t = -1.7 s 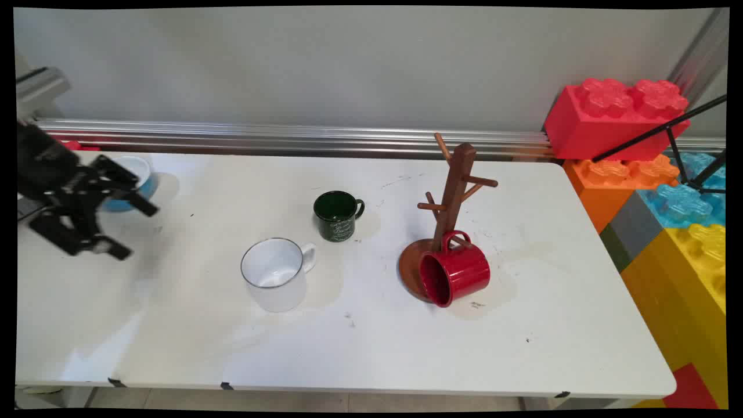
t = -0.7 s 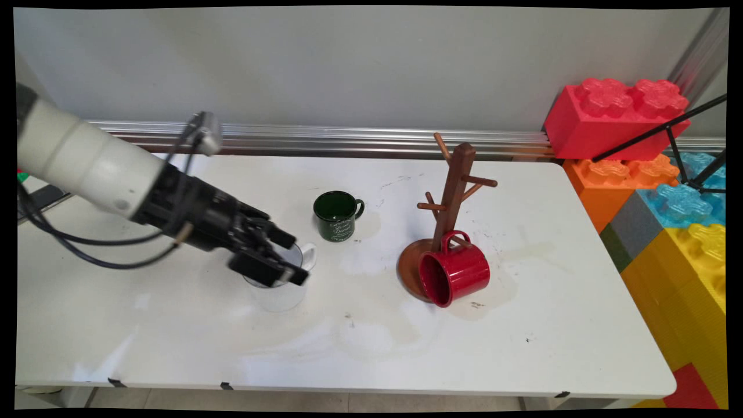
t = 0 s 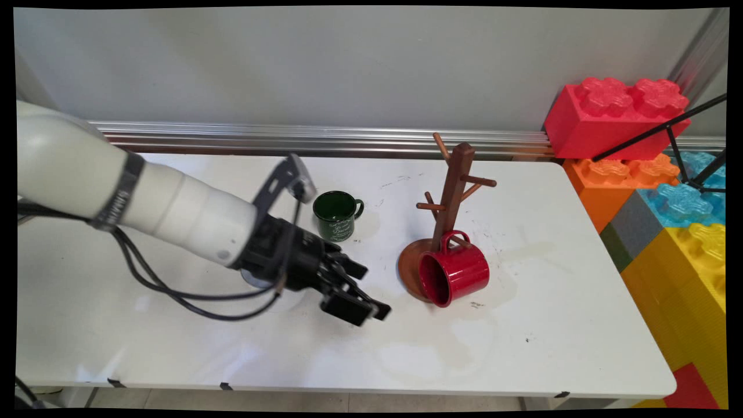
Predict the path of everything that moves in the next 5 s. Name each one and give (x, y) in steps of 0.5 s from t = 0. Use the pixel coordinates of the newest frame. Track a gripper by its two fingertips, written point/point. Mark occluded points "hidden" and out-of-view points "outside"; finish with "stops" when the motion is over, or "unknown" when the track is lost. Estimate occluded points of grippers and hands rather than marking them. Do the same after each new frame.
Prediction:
black robot gripper: (385, 313)/(363, 273) (404, 318)/(380, 280) (422, 322)/(395, 286) (435, 319)/(406, 286) (443, 317)/(414, 285) (446, 313)/(418, 281) (447, 311)/(421, 277) (448, 314)/(422, 279) (452, 314)/(427, 278) (460, 313)/(435, 278) (468, 311)/(443, 278)

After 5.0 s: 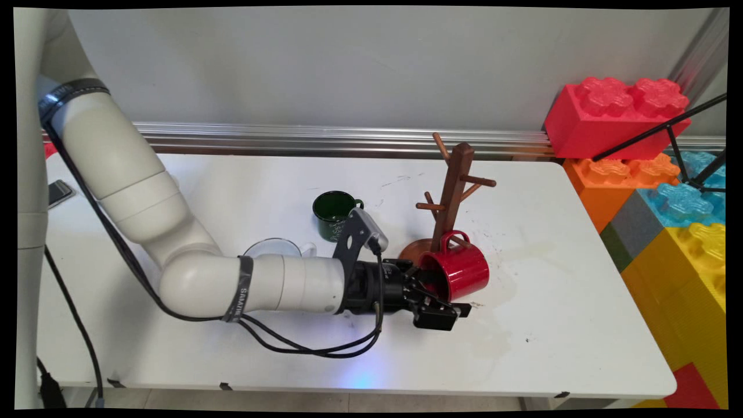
red mug: (455, 273) (455, 271) (455, 269) (455, 268) (455, 267) (457, 268) (454, 267) (452, 266) (457, 266) (465, 277) (473, 293)
black robot gripper: (468, 311)/(443, 278) (473, 306)/(449, 273) (477, 301)/(452, 269) (479, 298)/(454, 267) (478, 296)/(456, 268) (470, 289)/(461, 277) (464, 287)/(460, 280) (462, 286)/(458, 279) (467, 285)/(463, 278) (475, 297)/(470, 290) (483, 314)/(478, 306)

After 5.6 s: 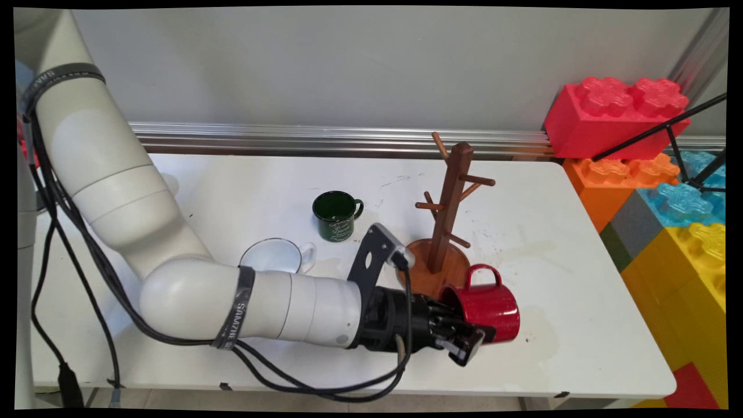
red mug: (483, 311) (493, 326) (496, 316) (487, 294) (471, 271) (454, 267) (429, 264) (404, 259) (387, 256) (368, 257) (358, 257)
black robot gripper: (493, 334)/(488, 326) (503, 354)/(497, 345) (504, 348)/(499, 339) (491, 327)/(486, 318) (471, 304)/(469, 296) (446, 304)/(444, 296) (416, 299)/(415, 291) (390, 291)/(390, 283) (375, 284)/(375, 276) (362, 284)/(363, 276) (355, 284)/(356, 276)

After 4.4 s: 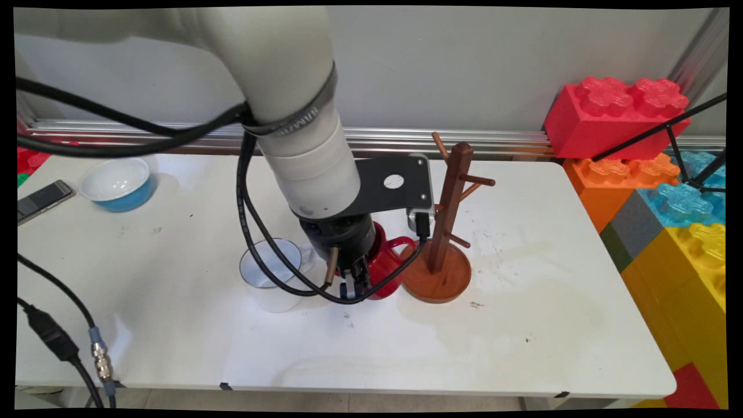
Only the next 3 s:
red mug: (370, 257) (360, 257) (351, 257) (347, 261) (348, 273) (350, 279) (348, 282)
black robot gripper: (363, 284)/(365, 276) (357, 284)/(358, 276) (350, 283)/(351, 275) (346, 285)/(347, 277) (346, 295)/(348, 287) (345, 299)/(346, 287) (346, 313)/(347, 277)

